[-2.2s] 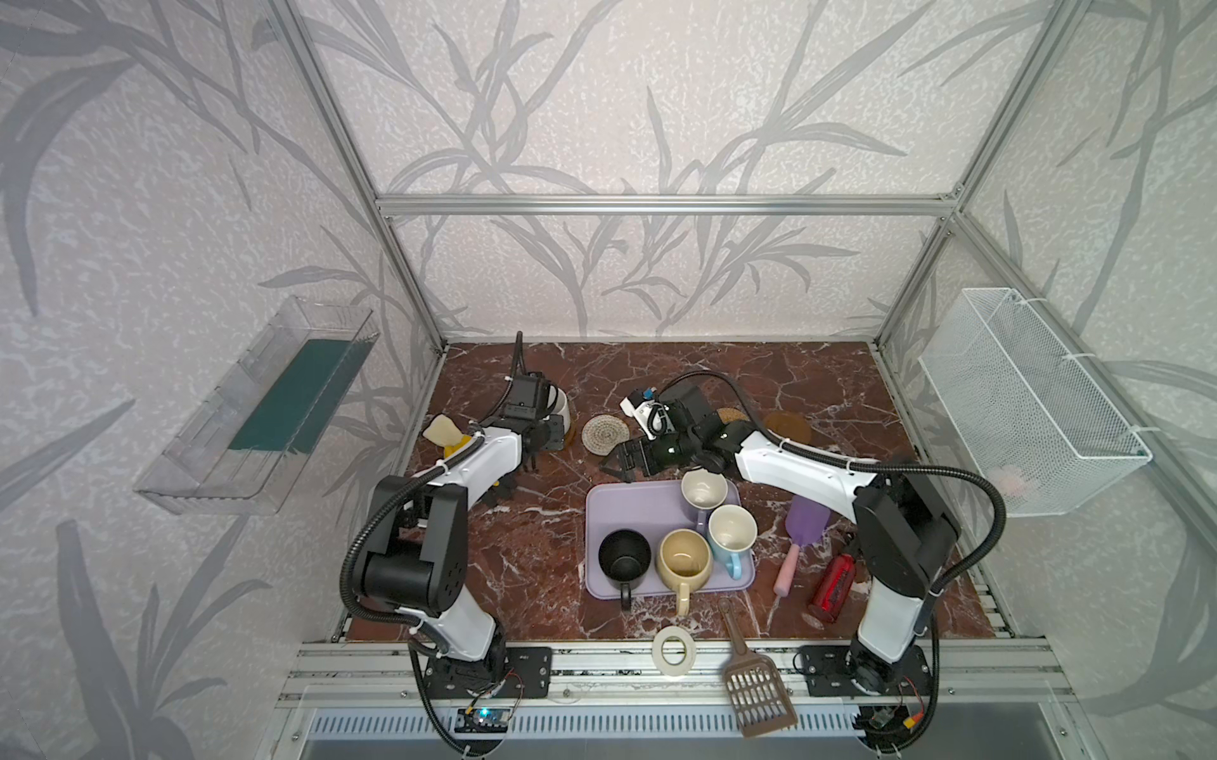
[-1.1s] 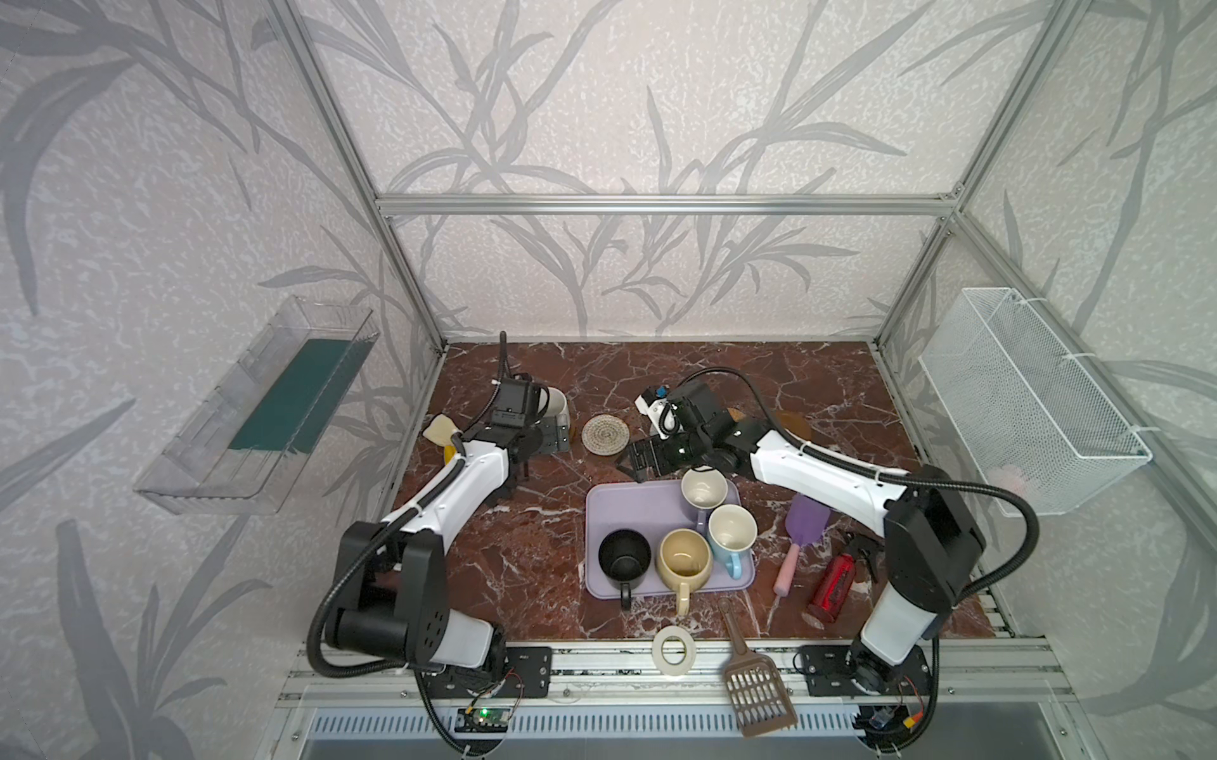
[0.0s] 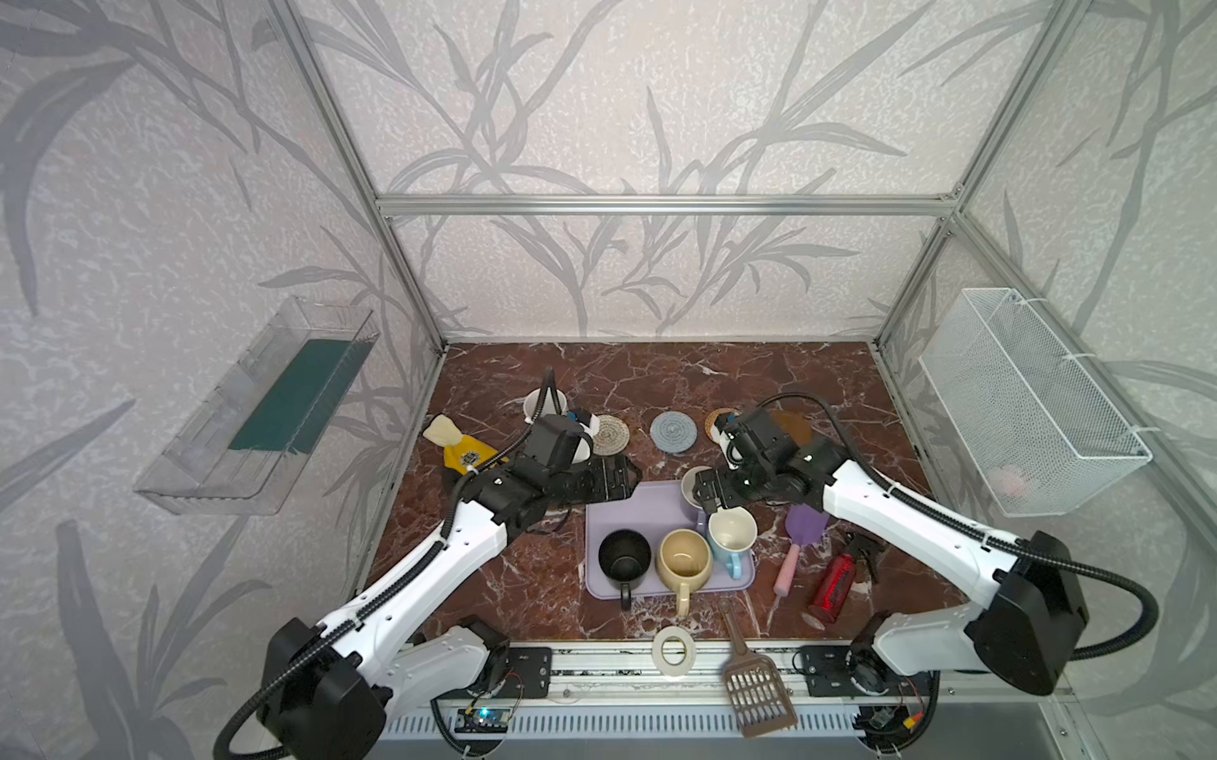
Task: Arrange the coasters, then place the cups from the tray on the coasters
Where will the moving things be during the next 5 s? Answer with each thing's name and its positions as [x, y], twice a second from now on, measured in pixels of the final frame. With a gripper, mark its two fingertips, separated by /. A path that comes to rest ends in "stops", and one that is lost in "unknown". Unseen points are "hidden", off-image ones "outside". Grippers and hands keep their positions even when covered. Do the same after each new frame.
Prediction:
robot's right gripper: [694, 495]/[739, 484] [687, 509]/[728, 498] [688, 509]/[723, 500] [687, 508]/[717, 500] [684, 510]/[714, 501] [689, 506]/[718, 496] [692, 506]/[718, 497] [695, 507]/[715, 500] [694, 506]/[709, 501] stops

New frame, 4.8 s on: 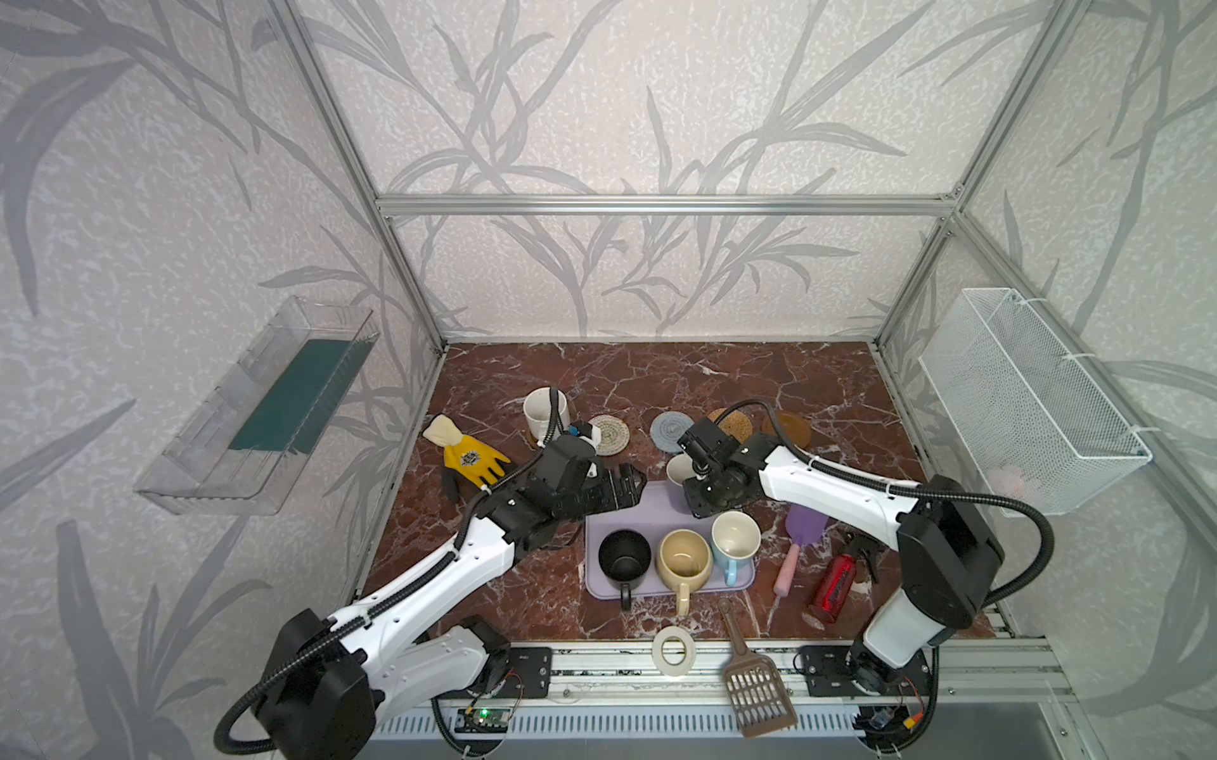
purple mug with cream interior: [688, 481] [687, 481] [685, 461] [674, 426] [639, 408] [614, 412] [608, 418] stops
robot's left gripper: [605, 488]/[645, 479] [604, 487]/[645, 479] [603, 485]/[643, 473] [586, 466]/[622, 445] [565, 448]/[601, 425] [546, 459]/[584, 434] [548, 474]/[582, 448] stops
robot's right gripper: [696, 504]/[703, 502] [694, 504]/[702, 502] [692, 487]/[700, 484] [682, 454]/[690, 453] [640, 429]/[648, 428] [617, 423]/[624, 422] [608, 437]/[615, 437] [607, 440]/[615, 439] [603, 440]/[610, 439] [599, 444]/[613, 442] [585, 455]/[628, 449]

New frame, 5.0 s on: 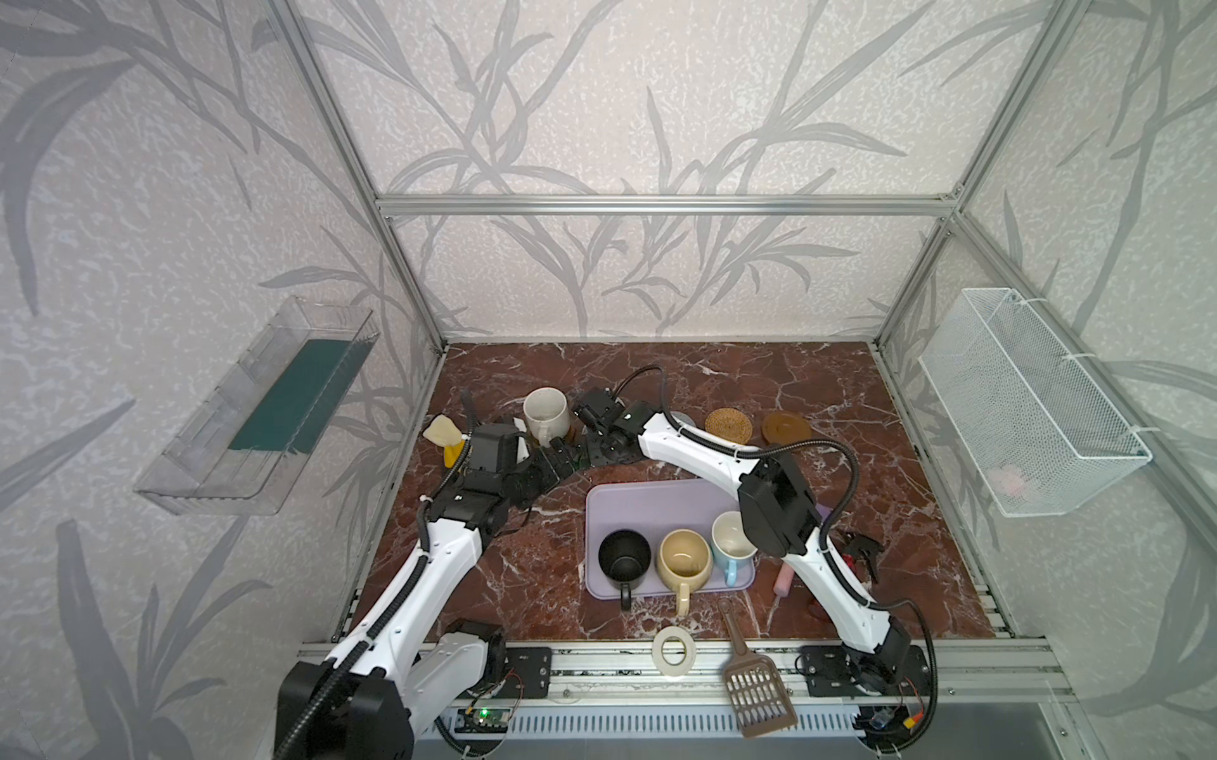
black mug: [624, 560] [624, 560] [624, 560] [623, 560] [622, 557] [617, 552] [613, 546] [611, 544] [608, 541] [610, 519] [620, 484]
robot's left gripper: [547, 478]/[581, 451] [562, 505]/[603, 484] [586, 546]/[635, 537] [594, 575]/[647, 575] [598, 584]/[648, 585] [607, 586]/[638, 587] [612, 587]/[623, 587] [606, 582]/[619, 582] [602, 580]/[610, 580] [606, 557]/[614, 557] [616, 523]/[624, 524]
robot's right gripper: [585, 455]/[628, 449] [603, 428]/[650, 419] [666, 446]/[710, 434] [695, 485]/[736, 462] [695, 500]/[734, 476] [691, 508]/[727, 485] [686, 515]/[720, 491] [679, 525]/[711, 500] [672, 527]/[704, 501] [661, 516]/[690, 493] [666, 492]/[698, 471]

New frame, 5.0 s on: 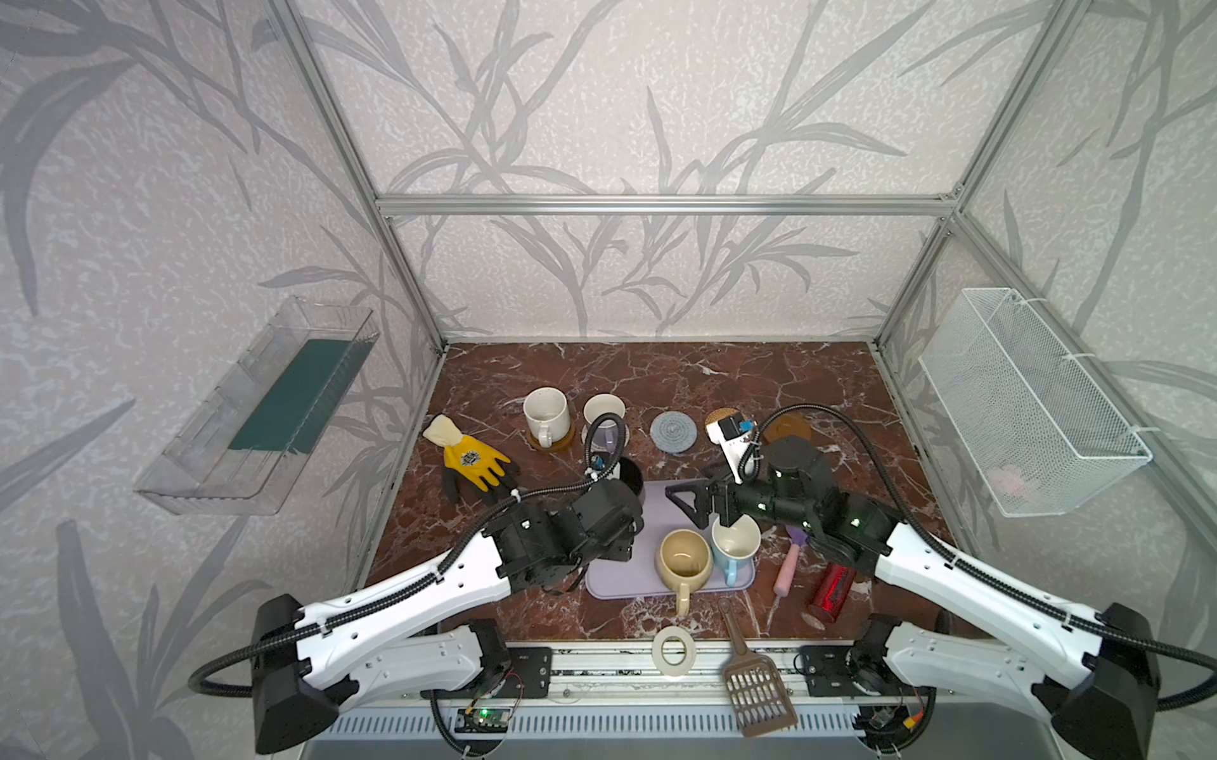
black mug: [620, 484] hidden hidden [671, 414] stops
robot's left gripper: [616, 523]/[624, 524] [634, 485]/[642, 486] [657, 448]/[664, 449] [669, 433]/[676, 434] [672, 433]/[679, 433] [672, 436]/[679, 436] [673, 436]/[679, 436] [671, 436]/[688, 435] [656, 427]/[702, 423] [652, 446]/[699, 440] [643, 476]/[687, 470]
robot's right gripper: [666, 492]/[698, 471] [692, 452]/[727, 444] [712, 430]/[746, 437] [713, 417]/[745, 429] [718, 415]/[749, 429] [724, 418]/[755, 433] [727, 417]/[758, 433] [728, 419]/[759, 435] [730, 422]/[761, 435] [733, 439]/[767, 445] [714, 499]/[755, 483]

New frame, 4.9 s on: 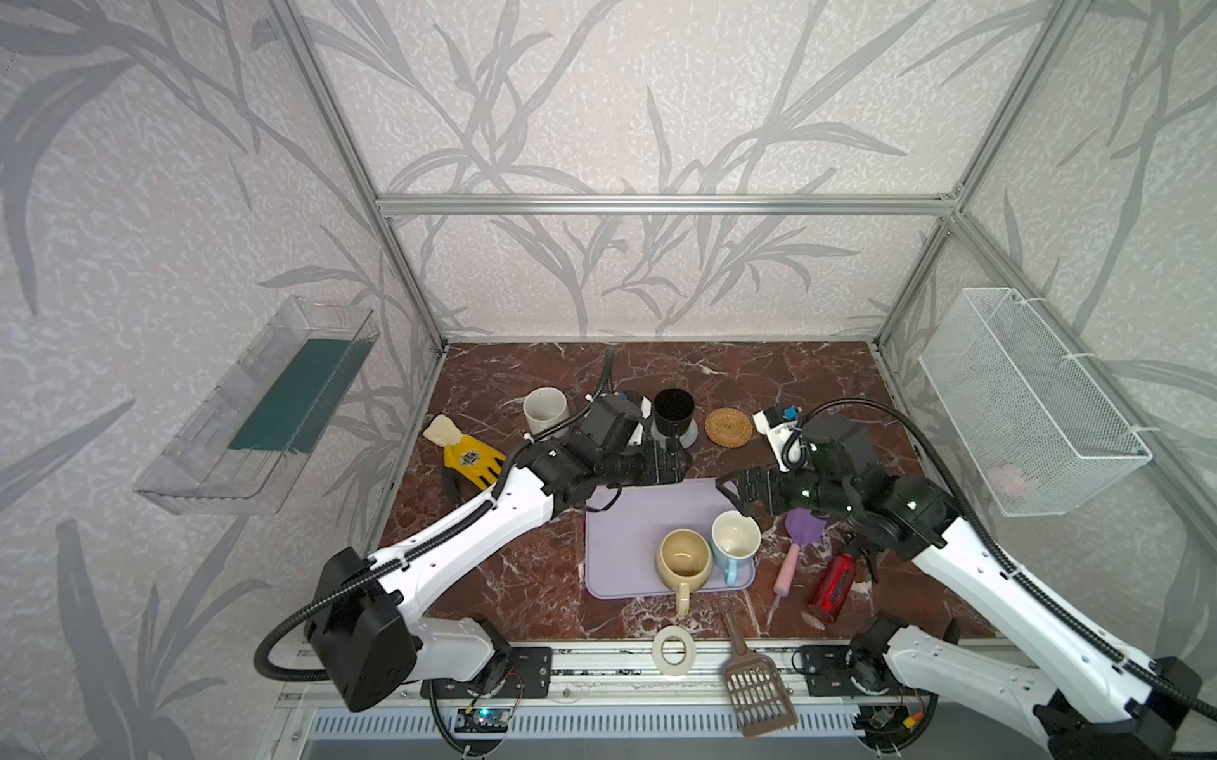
beige mug: [685, 562] [685, 562] [685, 562] [682, 560] [680, 555] [671, 547] [661, 540] stops
robot's left gripper: [646, 467]/[691, 461] [629, 493]/[672, 486] [628, 515]/[667, 502] [615, 530]/[652, 514] [614, 533]/[651, 517] [609, 534]/[643, 517] [610, 532]/[643, 513] [601, 530]/[631, 508] stops
robot's right gripper: [717, 483]/[757, 472] [706, 545]/[744, 520] [691, 590]/[720, 568] [671, 600]/[698, 581] [672, 602]/[692, 588] [670, 585]/[683, 576] [670, 576]/[683, 568] [667, 569]/[675, 564] [667, 565]/[675, 559] [667, 559]/[675, 554] [670, 572]/[678, 567]

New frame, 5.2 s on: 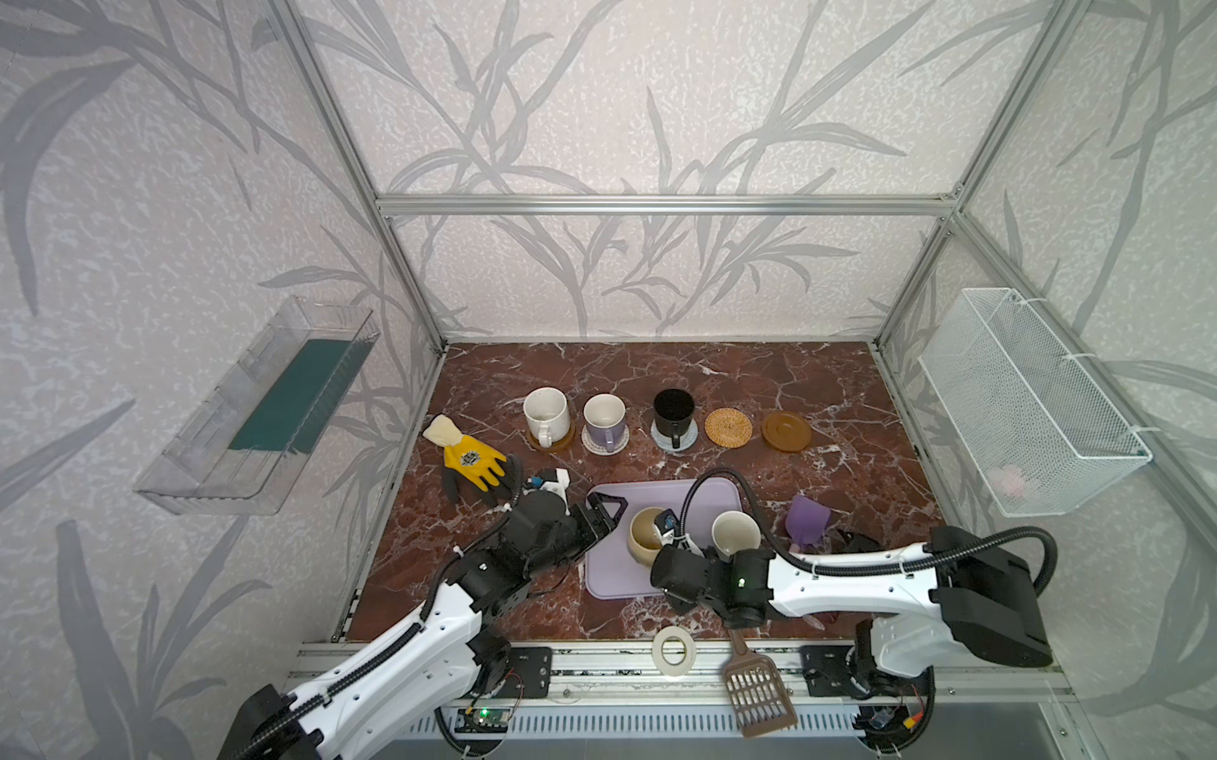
beige mug: [654, 538] [647, 533] [646, 526] [646, 521] [661, 490] [723, 450] [757, 430] [741, 406] [732, 416] stops
robot's left gripper: [600, 524]/[625, 502] [599, 524]/[624, 502] [593, 527]/[618, 505] [590, 530]/[615, 508] [607, 507]/[632, 480] [642, 475]/[672, 452] [667, 455]/[707, 439] [661, 433]/[699, 415] [643, 439]/[684, 424] stops
robot's right gripper: [668, 573]/[678, 567] [659, 563]/[671, 556] [660, 559]/[668, 555] [660, 554]/[667, 549] [670, 526]/[679, 522] [727, 481]/[736, 479] [755, 464]/[764, 464] [740, 433]/[748, 433] [735, 442]/[742, 440] stops

